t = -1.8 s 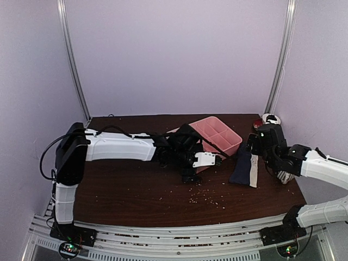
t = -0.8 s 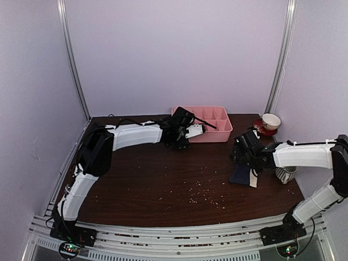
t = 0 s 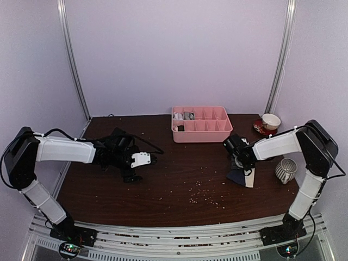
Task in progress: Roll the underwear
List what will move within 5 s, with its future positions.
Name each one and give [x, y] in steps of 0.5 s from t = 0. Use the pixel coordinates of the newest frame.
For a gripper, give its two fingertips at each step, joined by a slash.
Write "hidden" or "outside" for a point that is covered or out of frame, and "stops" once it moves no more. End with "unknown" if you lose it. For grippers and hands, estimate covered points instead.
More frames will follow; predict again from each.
navy underwear with cream waistband: [243, 167] [172, 177] [166, 184] [163, 188] [163, 188] [164, 189] [168, 190] [171, 193] stops
left gripper: [142, 178]/[138, 171] [128, 156]/[121, 152] [129, 168]/[124, 165] [133, 172]/[129, 169] [142, 167]/[142, 165] [148, 166]/[151, 164] [155, 165]/[157, 163] [161, 170]/[164, 169] [160, 173]/[162, 172] [159, 175]/[162, 174] [158, 177]/[160, 174]
right gripper: [233, 166]/[237, 165] [161, 167]/[163, 164] [162, 166]/[159, 158] [165, 170]/[160, 158] [176, 175]/[170, 163] [182, 175]/[176, 163] [179, 177]/[174, 167] [175, 180]/[171, 174] [177, 187]/[172, 181] [174, 190]/[170, 184] [167, 185]/[163, 182]

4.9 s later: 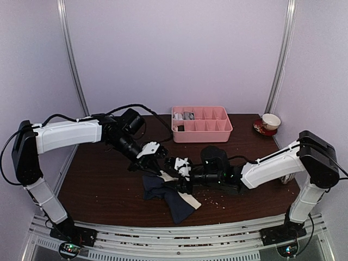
navy underwear with cream waistband: [171, 195] [172, 194] [173, 193] [173, 193] [173, 192] [173, 192] [173, 192] [173, 192] [172, 181] [165, 185] [175, 178]
left gripper: [159, 176]/[162, 174] [152, 183]/[149, 176] [148, 184]/[151, 173] [148, 185]/[151, 178] [148, 184]/[150, 180] [148, 182]/[150, 179] [148, 180]/[150, 178] [148, 176]/[150, 174] [143, 162]/[145, 159] [142, 152]/[143, 149] [158, 150]/[159, 147]
right gripper: [166, 186]/[163, 183] [168, 177]/[166, 174] [171, 174]/[169, 171] [172, 173]/[171, 170] [173, 172]/[172, 170] [173, 172]/[172, 170] [173, 172]/[172, 169] [174, 170]/[173, 167] [178, 162]/[177, 159] [182, 160]/[181, 157] [188, 152]/[186, 149]

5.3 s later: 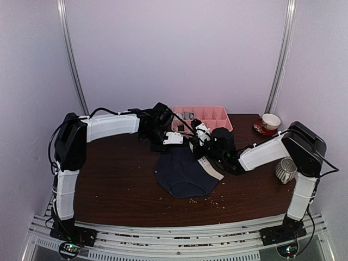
navy underwear with cream waistband: [185, 169] [184, 166] [187, 175] [191, 180] [194, 183] [194, 183] [194, 183] [194, 183] [193, 183] stops
left gripper: [171, 149]/[171, 146] [168, 144]/[169, 141] [175, 162]/[178, 155] [184, 175]/[185, 167] [185, 186]/[184, 178] [155, 187]/[153, 181] [161, 187]/[160, 182] stops
right gripper: [192, 144]/[190, 141] [194, 141]/[192, 138] [208, 155]/[203, 145] [221, 166]/[216, 156] [231, 176]/[227, 166] [228, 182]/[225, 173] [225, 183]/[223, 176] [222, 181]/[221, 176] [219, 178]/[218, 175] stops

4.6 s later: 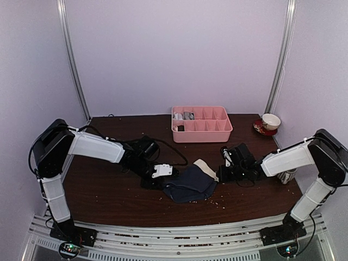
navy underwear with cream waistband: [191, 183] [192, 181] [192, 180] [197, 181] [200, 182] [200, 182] [199, 182] [193, 181] [188, 180] stops
left gripper: [163, 188]/[164, 184] [162, 185]/[162, 182] [159, 184]/[160, 182] [167, 189]/[168, 186] [173, 192]/[174, 189] [173, 192]/[175, 189] [175, 193]/[176, 190] [164, 190]/[165, 186] [153, 185]/[154, 182] [151, 185]/[152, 179] [152, 188]/[153, 178]
right gripper: [219, 178]/[217, 175] [221, 175]/[220, 172] [223, 175]/[222, 172] [224, 179]/[223, 175] [224, 182]/[222, 176] [224, 182]/[218, 172] [216, 188]/[211, 180] [213, 187]/[210, 182] [209, 187]/[207, 183] [205, 192]/[202, 186] [201, 197]/[198, 189]

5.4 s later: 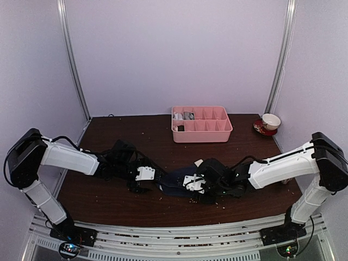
left gripper: [152, 190]/[154, 178] [152, 189]/[156, 177] [152, 185]/[154, 177] [153, 182]/[154, 178] [155, 181]/[156, 178] [155, 181]/[156, 178] [154, 181]/[156, 178] [150, 179]/[152, 175] [147, 173]/[150, 168] [152, 176]/[154, 171] [154, 179]/[156, 175]
right gripper: [197, 201]/[194, 191] [195, 201]/[192, 192] [194, 200]/[192, 192] [193, 199]/[191, 193] [191, 198]/[190, 194] [190, 199]/[188, 195] [188, 201]/[187, 197] [187, 194]/[184, 187] [196, 176]/[190, 168] [200, 172]/[197, 167] [201, 169]/[198, 166]

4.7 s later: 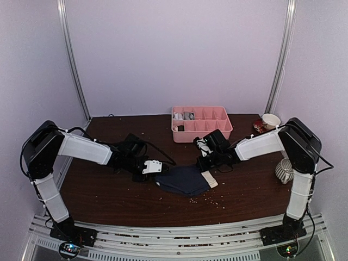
navy underwear with cream waistband: [186, 180] [186, 179] [186, 179] [182, 179] [178, 178] [175, 178] [172, 178] stops
left gripper: [154, 178]/[156, 175] [154, 179]/[156, 175] [155, 178]/[157, 174] [154, 181]/[156, 178] [153, 186]/[156, 182] [154, 196]/[160, 188] [155, 204]/[164, 194] [159, 208]/[169, 196] [163, 202]/[169, 194] [163, 198]/[167, 194] [160, 197]/[163, 194]
right gripper: [201, 171]/[198, 167] [201, 168]/[198, 165] [203, 166]/[200, 162] [206, 166]/[202, 160] [207, 169]/[202, 161] [201, 184]/[197, 176] [197, 192]/[194, 186] stops

